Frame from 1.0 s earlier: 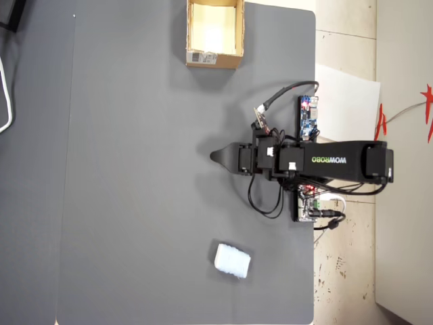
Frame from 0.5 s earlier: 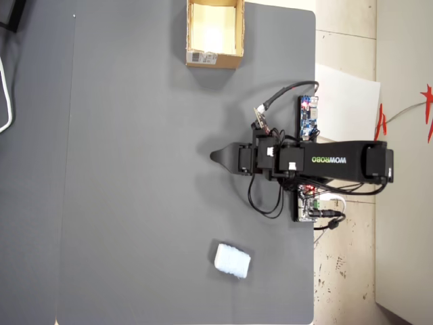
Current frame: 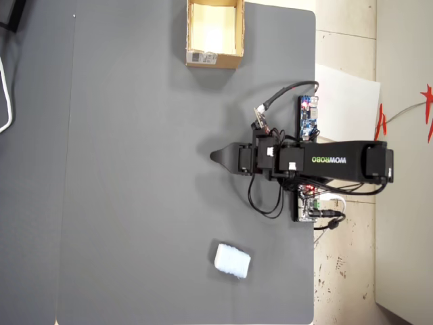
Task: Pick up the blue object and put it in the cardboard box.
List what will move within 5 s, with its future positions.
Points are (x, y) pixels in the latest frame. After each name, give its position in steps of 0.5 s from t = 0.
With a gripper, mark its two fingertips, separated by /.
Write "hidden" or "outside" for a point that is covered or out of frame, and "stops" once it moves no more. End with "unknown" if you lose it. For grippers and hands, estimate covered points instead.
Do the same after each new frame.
black robot gripper: (210, 156)/(214, 157) (210, 156)/(214, 157) (210, 156)/(214, 157) (210, 156)/(214, 157) (210, 156)/(214, 157) (210, 156)/(214, 157) (209, 174)/(212, 174) (222, 223)/(225, 220) (226, 254)/(231, 232) (228, 271)/(234, 240) (229, 278)/(235, 246)

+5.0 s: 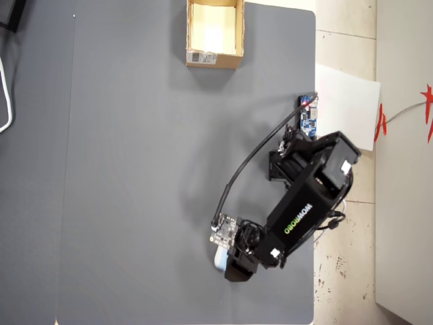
light blue yarn-wrapped block: (233, 261) (225, 258) (209, 240) (196, 200) (207, 117) (217, 34) (212, 23) (207, 12) stops
black robot gripper: (229, 278)/(235, 246) (227, 270)/(232, 250) (202, 254)/(210, 240) (186, 204)/(194, 201) (201, 110)/(206, 123) (216, 17)/(218, 45) (212, 13)/(215, 43) (208, 9)/(212, 42) (198, 65)/(206, 86) (199, 131)/(204, 134) (209, 158)/(213, 158)

